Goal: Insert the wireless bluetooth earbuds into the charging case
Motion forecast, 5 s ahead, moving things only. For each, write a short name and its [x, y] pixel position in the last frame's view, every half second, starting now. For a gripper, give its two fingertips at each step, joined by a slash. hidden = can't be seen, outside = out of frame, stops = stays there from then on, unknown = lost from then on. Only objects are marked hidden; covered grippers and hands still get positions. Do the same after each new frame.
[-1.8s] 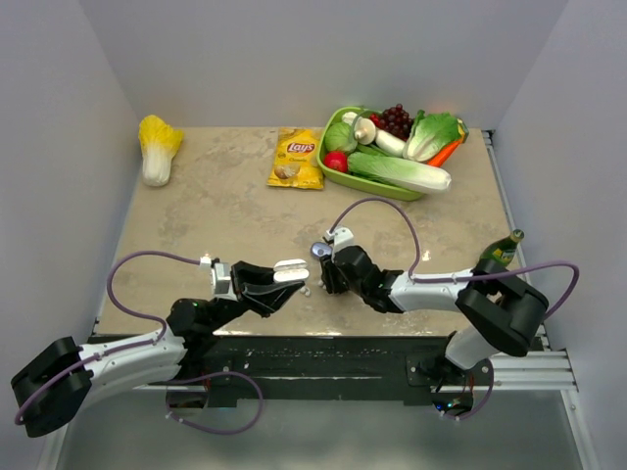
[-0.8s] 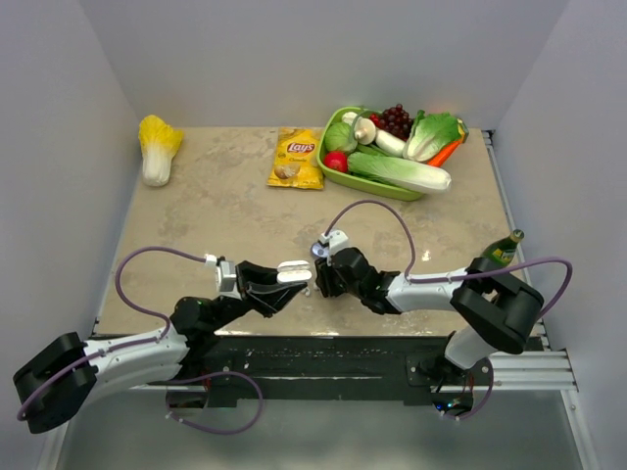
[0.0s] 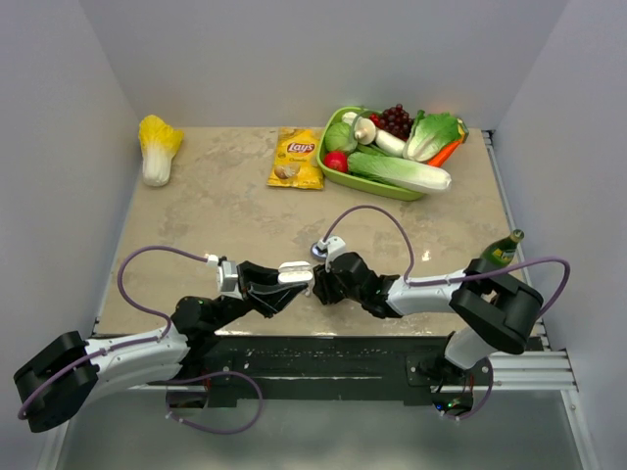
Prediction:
white charging case: [296, 272] [296, 272] [296, 273] [296, 273] [300, 280] [305, 292] [310, 304] stops
white earbud: hidden hidden hidden hidden hidden hidden [339, 304] [329, 308] [323, 309] stops
robot's left gripper: [303, 273]/[306, 282] [304, 273]/[307, 282] [304, 274]/[307, 283] [305, 275]/[307, 284] [305, 275]/[308, 284] [301, 271]/[304, 281] [315, 307]/[315, 315] [318, 308]/[318, 317] [319, 305]/[318, 315] stops
robot's right gripper: [313, 289]/[323, 284] [316, 289]/[323, 285] [321, 288]/[326, 285] [323, 289]/[326, 287] [326, 287]/[326, 287] [348, 262]/[348, 262] [344, 300]/[344, 300] [333, 309]/[333, 308] [324, 306]/[324, 306] stops

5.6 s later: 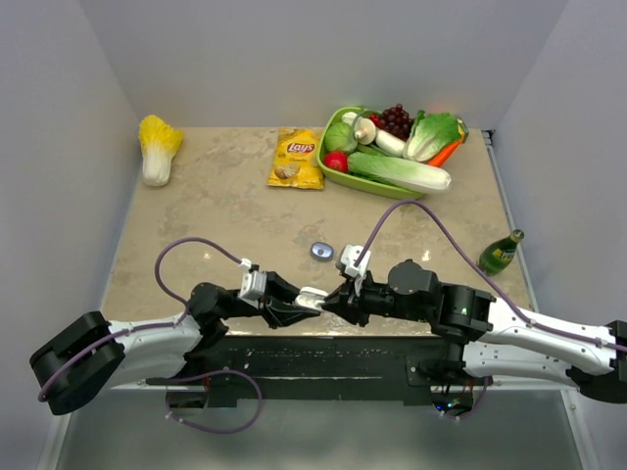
white charging case: [312, 299] [301, 290] [277, 280] stops
robot's left gripper: [320, 301]/[320, 311] [314, 295]/[315, 306] [286, 275]/[289, 287] stops
robot's right gripper: [322, 305]/[324, 300] [346, 282]/[350, 276] [321, 297]/[327, 292] [305, 299]/[305, 298] [307, 289]/[307, 289] [308, 282]/[310, 280] [309, 271]/[316, 268] [298, 284]/[305, 279] [294, 283]/[302, 277] [296, 285]/[304, 279] [300, 282]/[308, 277]

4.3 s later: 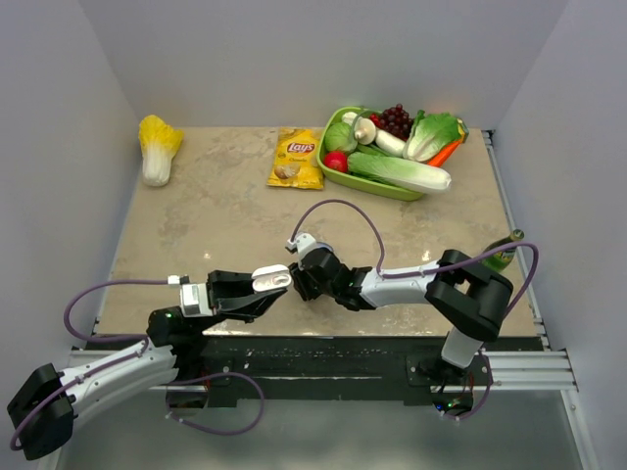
white charging case: [271, 277] [273, 277] [274, 277] [274, 277] [276, 277] [285, 277] [308, 293] [310, 310] [311, 320] stops
white earbud: hidden hidden hidden hidden hidden [343, 258] [330, 284] hidden hidden hidden hidden
robot's left gripper: [283, 274]/[286, 286] [285, 274]/[287, 286] [285, 274]/[288, 286] [286, 274]/[288, 286] [287, 274]/[290, 286] [287, 274]/[289, 286] [316, 298]/[317, 308] [318, 316]/[317, 326] [320, 324]/[318, 334] [320, 322]/[319, 332] [320, 319]/[319, 329]
robot's right gripper: [295, 286]/[302, 280] [298, 283]/[306, 278] [303, 280]/[310, 275] [310, 277]/[311, 276] [314, 277]/[315, 277] [338, 249]/[338, 249] [328, 292]/[328, 292] [317, 319]/[317, 319] [309, 317]/[309, 316] [306, 317]/[307, 316] [304, 315]/[305, 314]

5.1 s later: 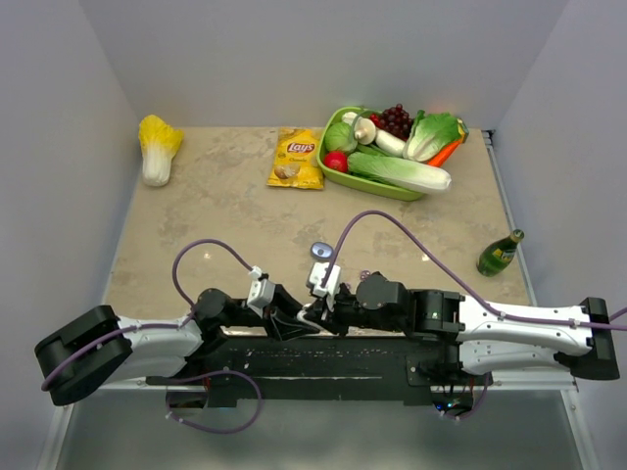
white charging case: [311, 317] [314, 312] [311, 307] [305, 295] [282, 228] [276, 216] hidden [270, 220] [270, 220] hidden [270, 220]
robot's left gripper: [321, 319]/[319, 329] [321, 315]/[320, 325] [319, 308]/[319, 318] [317, 297]/[318, 307] [281, 224]/[287, 224] [278, 220]/[284, 218] [272, 219]/[285, 214] [240, 238]/[265, 227] [279, 246]/[304, 242] [298, 252]/[328, 256] [305, 252]/[336, 260]
robot's right gripper: [303, 317]/[305, 311] [330, 281]/[332, 278] [320, 293]/[321, 291] [326, 288]/[331, 282] [328, 293]/[337, 287] [325, 298]/[333, 291] [326, 298]/[335, 291] [334, 290]/[344, 283] [336, 284]/[355, 275] [343, 283]/[363, 274] [348, 282]/[368, 274]

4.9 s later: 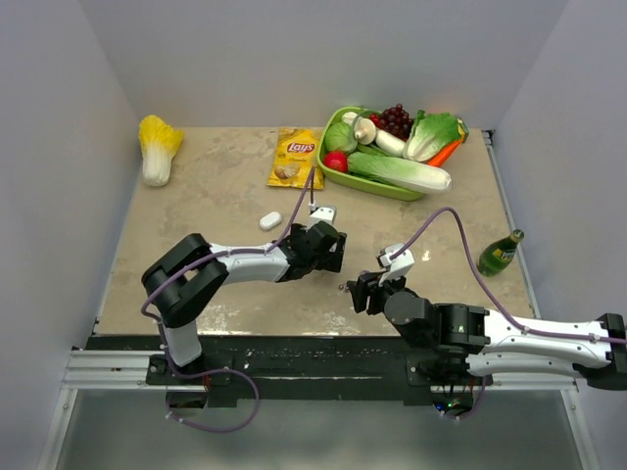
robot's left gripper: [305, 251]/[336, 258] [308, 249]/[336, 256] [309, 250]/[334, 256] [310, 251]/[332, 256] [300, 245]/[322, 252] [294, 268]/[310, 286] [305, 266]/[317, 291] [303, 265]/[316, 291] stops
robot's right gripper: [348, 282]/[368, 274] [349, 281]/[369, 273] [350, 281]/[369, 273] [350, 281]/[369, 273] [351, 269]/[374, 261] [324, 260]/[349, 248] [300, 286]/[320, 269] [299, 285]/[320, 269] [304, 278]/[325, 262] [309, 272]/[331, 258] [313, 267]/[334, 254]

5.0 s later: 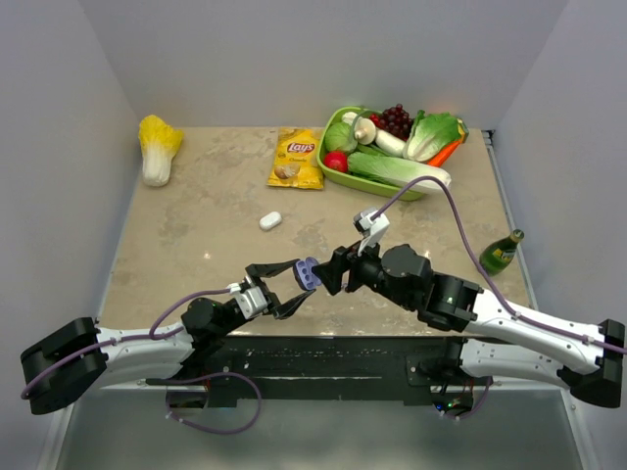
purple charging case: [308, 273] [308, 273] [309, 273] [313, 271] [322, 264] [330, 273] [326, 290] [320, 294] stops
robot's left gripper: [301, 261]/[315, 287] [301, 261]/[315, 287] [301, 262]/[315, 288] [302, 262]/[316, 288] [304, 259]/[319, 285] [310, 272]/[323, 305] [319, 299]/[318, 327] [324, 284]/[324, 309] [326, 282]/[326, 305] [329, 288]/[329, 307] [330, 289]/[329, 310]
robot's right gripper: [313, 267]/[333, 254] [310, 264]/[324, 256] [309, 266]/[318, 260] [316, 264]/[317, 263] [328, 252]/[330, 251] [332, 256]/[333, 255] [328, 275]/[329, 273] [322, 278]/[323, 276] stops

